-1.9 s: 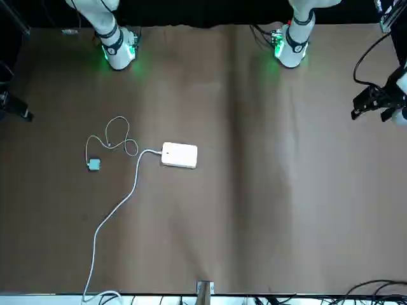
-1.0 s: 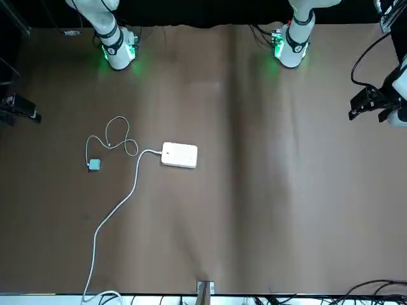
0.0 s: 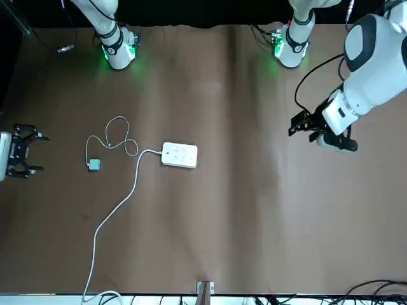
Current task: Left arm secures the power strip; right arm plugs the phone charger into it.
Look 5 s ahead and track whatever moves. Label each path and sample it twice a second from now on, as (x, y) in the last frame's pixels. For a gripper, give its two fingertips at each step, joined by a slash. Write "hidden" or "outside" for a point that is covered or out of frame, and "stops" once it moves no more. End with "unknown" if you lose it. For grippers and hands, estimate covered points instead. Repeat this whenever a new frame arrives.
left gripper: (49, 139)/(43, 168) (67, 146)/(66, 174) (79, 149)/(79, 174) (89, 151)/(88, 174) (93, 154)/(91, 176) (96, 155)/(95, 177) (97, 156)/(96, 176) (97, 157)/(96, 174) (97, 158)/(95, 171) stops
right gripper: (289, 131)/(290, 135) (269, 138)/(270, 143) (245, 142)/(246, 146) (224, 143)/(225, 147) (208, 144)/(209, 148) (195, 145)/(196, 149) (190, 146)/(191, 150) (190, 148)/(191, 151) stops

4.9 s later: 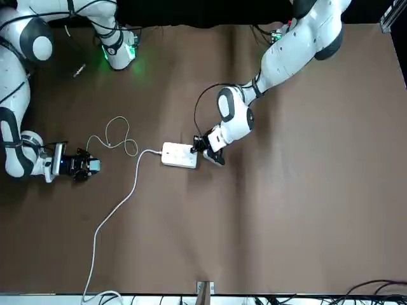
teal phone charger: (95, 165) (89, 168) (67, 166) (54, 159) (61, 154) (75, 150) (83, 147) hidden hidden hidden hidden
left gripper: (97, 159)/(95, 172) (92, 162)/(90, 175) (70, 159)/(66, 174) (58, 151)/(53, 167) (67, 147)/(61, 161) (81, 144)/(75, 155) (98, 137)/(93, 146) (118, 127)/(113, 137) (139, 118)/(134, 127) (152, 119)/(148, 128) (157, 131)/(153, 141)

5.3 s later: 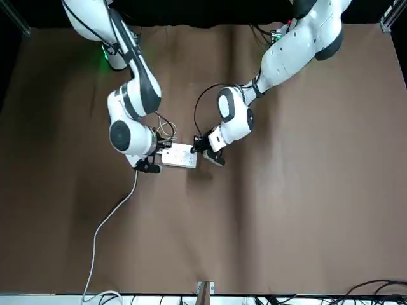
left gripper: (160, 137)/(155, 147) (169, 140)/(165, 150) (172, 142)/(167, 151) (172, 143)/(168, 152) (172, 144)/(167, 153) (172, 144)/(168, 153) (173, 144)/(169, 153) (174, 144)/(170, 153) stops

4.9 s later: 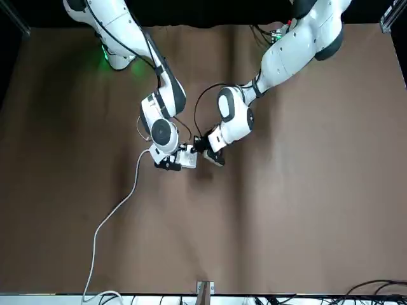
left gripper: (176, 144)/(173, 153) (177, 144)/(173, 154) (167, 150)/(164, 158) (144, 161)/(141, 169) (106, 158)/(102, 164) (53, 127)/(50, 133) (40, 117)/(37, 123) (46, 118)/(43, 124) (54, 116)/(51, 122) stops
right gripper: (190, 149)/(192, 153) (190, 149)/(192, 153) (190, 150)/(192, 154) (191, 152)/(192, 156) (192, 154)/(193, 158) (198, 156)/(200, 161) (223, 160)/(225, 164) (264, 164)/(267, 169) (321, 165)/(323, 170) (357, 142)/(360, 148) (349, 133)/(352, 139)

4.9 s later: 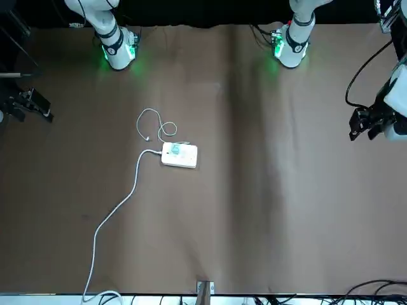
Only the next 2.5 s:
right gripper: (350, 135)/(352, 140) (346, 124)/(348, 130) (352, 116)/(355, 123) (356, 114)/(358, 120) (357, 113)/(360, 119) (359, 112)/(361, 118)

